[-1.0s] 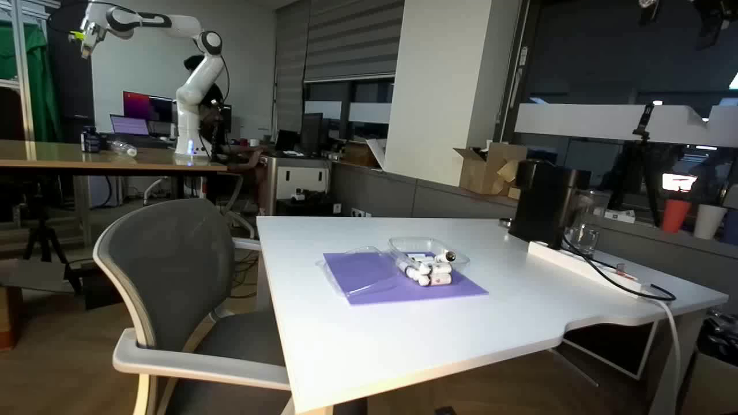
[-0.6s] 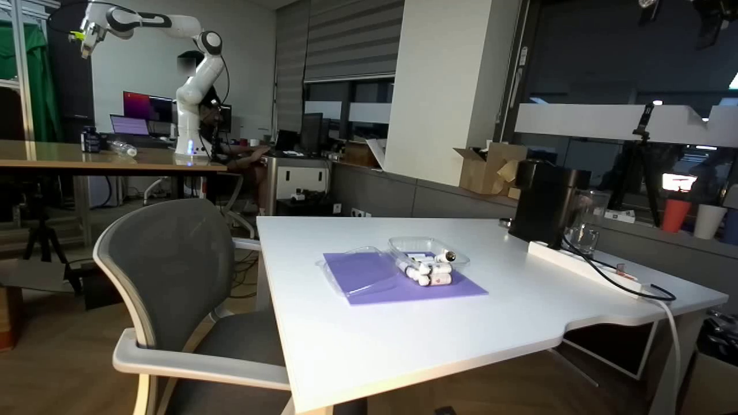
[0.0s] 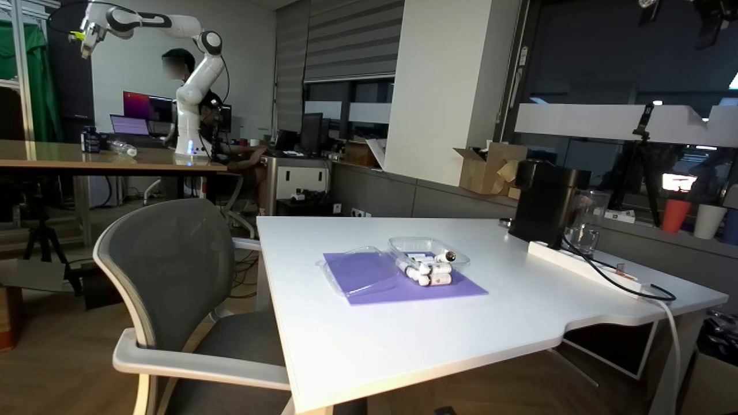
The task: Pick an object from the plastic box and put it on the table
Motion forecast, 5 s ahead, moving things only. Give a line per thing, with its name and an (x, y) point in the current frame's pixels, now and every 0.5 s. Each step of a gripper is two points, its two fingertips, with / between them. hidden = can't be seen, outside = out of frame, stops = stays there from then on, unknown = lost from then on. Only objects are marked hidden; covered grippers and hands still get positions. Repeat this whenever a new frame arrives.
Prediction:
black two-finger gripper: (641, 24)/(699, 47) (639, 26)/(696, 50) (584, 65)/(630, 84) (527, 103)/(566, 117) (501, 120)/(537, 133) (497, 122)/(533, 135) (470, 148)/(504, 162) (440, 191)/(473, 203) (433, 222)/(466, 232) (429, 229)/(463, 240) (429, 235)/(462, 249)

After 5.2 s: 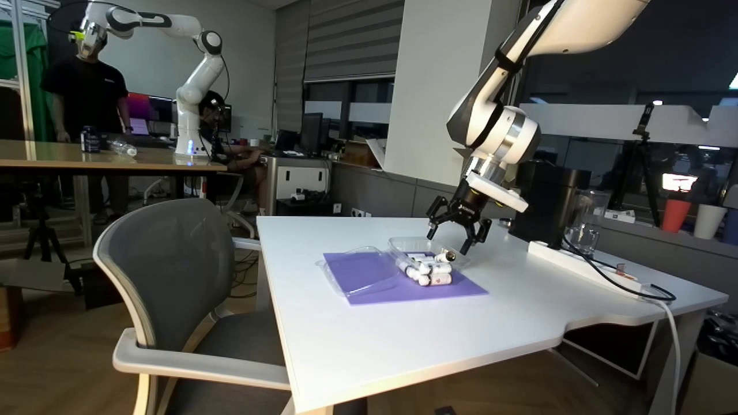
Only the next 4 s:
small white bottle with dark cap: (446, 255) (438, 256) (429, 256) (423, 256) (424, 255) (451, 243) (479, 232) (481, 247) (476, 259)
black two-finger gripper: (429, 239)/(462, 254) (424, 244)/(453, 256) (419, 250)/(443, 259) (417, 254)/(436, 260) (420, 255)/(431, 257) (449, 243)/(459, 244) (479, 232)/(487, 232) (479, 246)/(488, 246) (468, 252)/(483, 250)

